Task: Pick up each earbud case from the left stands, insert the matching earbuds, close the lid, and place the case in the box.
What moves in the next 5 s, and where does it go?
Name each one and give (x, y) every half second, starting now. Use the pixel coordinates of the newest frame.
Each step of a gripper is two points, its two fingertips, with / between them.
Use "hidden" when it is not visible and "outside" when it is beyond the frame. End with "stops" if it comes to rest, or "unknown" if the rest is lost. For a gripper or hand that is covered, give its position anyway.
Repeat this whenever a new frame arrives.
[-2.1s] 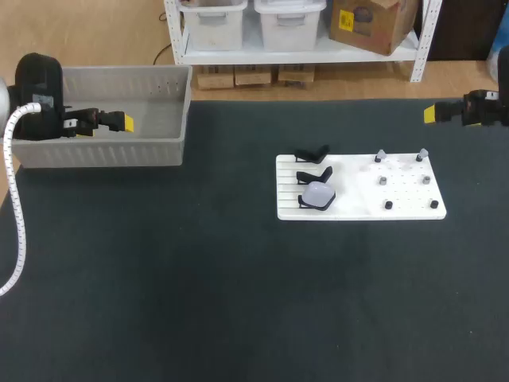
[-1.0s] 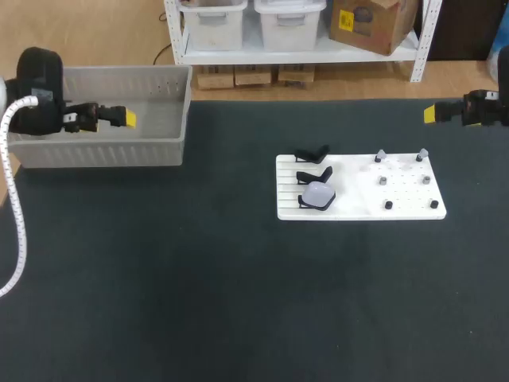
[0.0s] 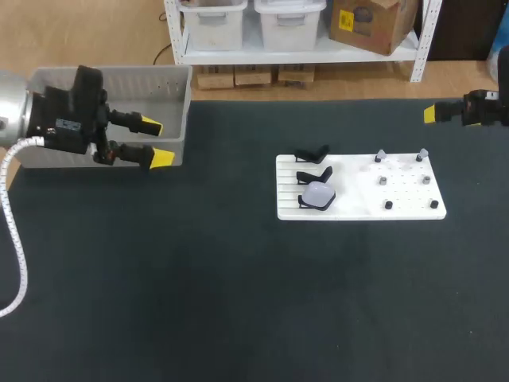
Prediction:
robot's left gripper: (159, 131)/(170, 158) (162, 131)/(172, 157) (210, 146)/(212, 185) (245, 147)/(242, 183) (244, 150)/(242, 185) (274, 165)/(271, 202) (294, 173)/(292, 202) (301, 186)/(300, 202) (305, 191)/(304, 208) (307, 185)/(306, 205) (307, 187)/(306, 206)

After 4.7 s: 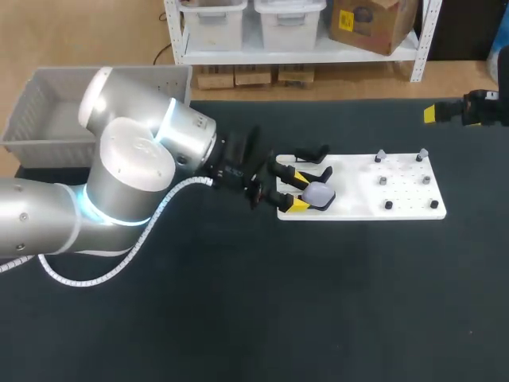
lavender earbud case: (318, 195) (318, 195) (319, 194) (319, 193) (326, 188) (336, 183) (346, 177) (349, 178) (350, 182) stops
robot's left gripper: (306, 187)/(306, 206) (309, 188)/(308, 205) (314, 188)/(313, 205) (317, 190)/(316, 203) (320, 188)/(319, 198) (329, 173)/(328, 184) (348, 172)/(347, 183) (354, 181)/(354, 192) stops
robot's right gripper: (427, 118)/(463, 121) (427, 118)/(463, 121) (427, 118)/(463, 121) (427, 118)/(463, 121) (427, 118)/(463, 121) (427, 118)/(463, 121) (427, 118)/(463, 121) (427, 118)/(463, 121) (427, 118)/(462, 118) (414, 172)/(446, 164) (383, 211)/(414, 197)

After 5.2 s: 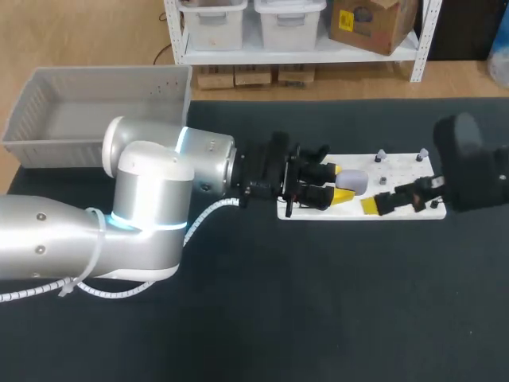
robot's right gripper: (366, 207)/(397, 195) (347, 205)/(377, 197) (350, 196)/(379, 192) (354, 188)/(382, 186) (358, 172)/(387, 170) (372, 147)/(403, 136) (408, 137)/(441, 117) (406, 148)/(444, 130) (405, 161)/(445, 142) stops

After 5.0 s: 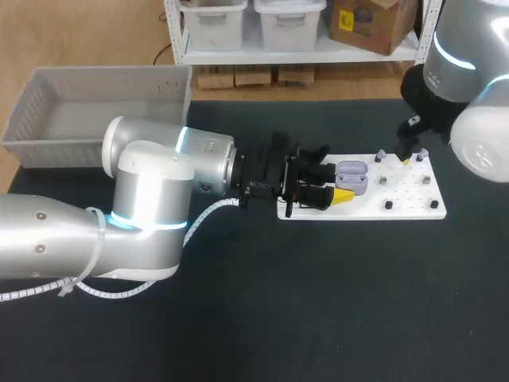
lavender earbud: (423, 154) (423, 154) (423, 154) (423, 154) (423, 154) (425, 154) (426, 154) (429, 150) (425, 145) (422, 145) (427, 138)
robot's right gripper: (405, 161)/(444, 142) (411, 158)/(437, 145) (414, 161)/(432, 152) (414, 162)/(432, 154) (416, 162)/(433, 154) (418, 161)/(431, 155) (420, 159)/(430, 154) (422, 153)/(429, 150) (421, 149)/(429, 146) (419, 150)/(427, 146) (422, 143)/(431, 140)

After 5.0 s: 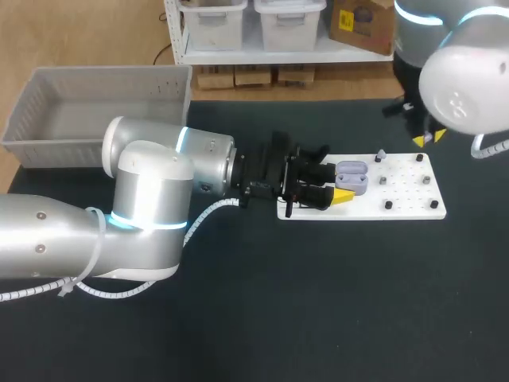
lavender earbud: (427, 138) (417, 132) (416, 133) (405, 139) (389, 150) (373, 159) (363, 160) (364, 161) (352, 173) stops
robot's right gripper: (422, 143)/(431, 140) (413, 136)/(424, 135) (411, 136)/(422, 136) (405, 142)/(416, 143) (396, 156)/(407, 159) (373, 159)/(382, 163) (361, 163)/(370, 168) (364, 165)/(373, 169) (353, 175)/(360, 180) stops

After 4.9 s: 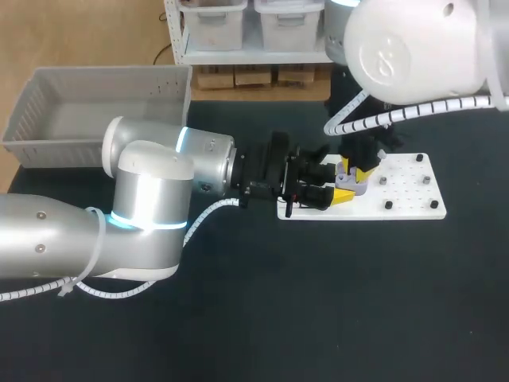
robot's right gripper: (354, 176)/(361, 181) (355, 175)/(362, 180) (357, 175)/(364, 181) (359, 176)/(366, 181) (353, 174)/(367, 186) (388, 144)/(406, 156) (410, 122)/(428, 133) (391, 113)/(428, 134) (387, 104)/(435, 127) (377, 120)/(427, 135) (375, 128)/(417, 134)

